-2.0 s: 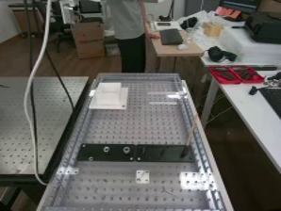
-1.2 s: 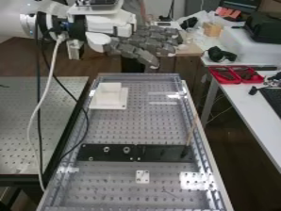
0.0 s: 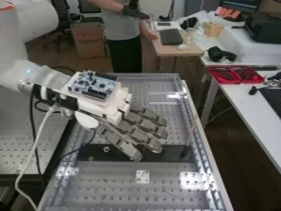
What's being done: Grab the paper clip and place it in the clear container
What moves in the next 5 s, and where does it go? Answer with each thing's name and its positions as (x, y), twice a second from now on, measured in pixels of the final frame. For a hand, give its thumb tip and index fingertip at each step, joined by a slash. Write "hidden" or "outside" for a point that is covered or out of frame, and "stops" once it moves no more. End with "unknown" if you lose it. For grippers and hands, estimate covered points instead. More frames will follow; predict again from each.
white and gray robot hand: (124, 121)/(165, 123) (118, 140)/(143, 141) (126, 148)/(148, 145) (137, 157)/(153, 154) (141, 163)/(154, 161) (142, 166)/(154, 164) (143, 168)/(152, 167) (142, 171)/(150, 170) (142, 173)/(148, 172) stops
human hand in black glove on the left: (141, 18)/(150, 17) (143, 25)/(152, 24) (146, 29)/(154, 28) (149, 34)/(157, 32) (151, 36)/(158, 34) (152, 37)/(159, 36) (153, 38)/(160, 37) (153, 39)/(160, 38) stops

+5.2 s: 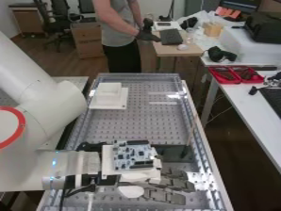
white and gray robot hand: (142, 174)/(147, 173) (144, 146)/(149, 145) (146, 118)/(151, 117) (149, 91)/(153, 89) (151, 63)/(155, 62) (157, 71)/(161, 70) (163, 88)/(167, 87) (165, 91)/(171, 90) (160, 89)/(177, 85) (159, 74)/(180, 68) (157, 58)/(185, 50)
human hand in black glove on the left: (154, 41)/(160, 40) (153, 33)/(159, 31) (152, 24)/(158, 23) (152, 16)/(157, 14) (151, 8)/(157, 6) (153, 13)/(158, 11) (155, 22)/(160, 20) (155, 23)/(161, 21) (153, 20)/(161, 19) (151, 7)/(159, 5) outside
bare human hand on the right: outside outside outside outside outside outside (147, 37)/(155, 37) (148, 36)/(155, 37) (151, 35)/(160, 35) (160, 37)/(171, 36) outside

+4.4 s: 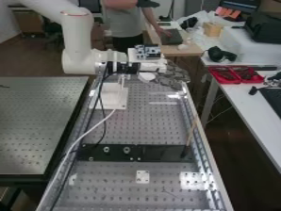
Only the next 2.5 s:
white and gray robot hand: (159, 77)/(179, 72) (157, 61)/(184, 53) (156, 45)/(190, 35) (152, 40)/(188, 30) (149, 36)/(187, 25) (147, 33)/(187, 22)

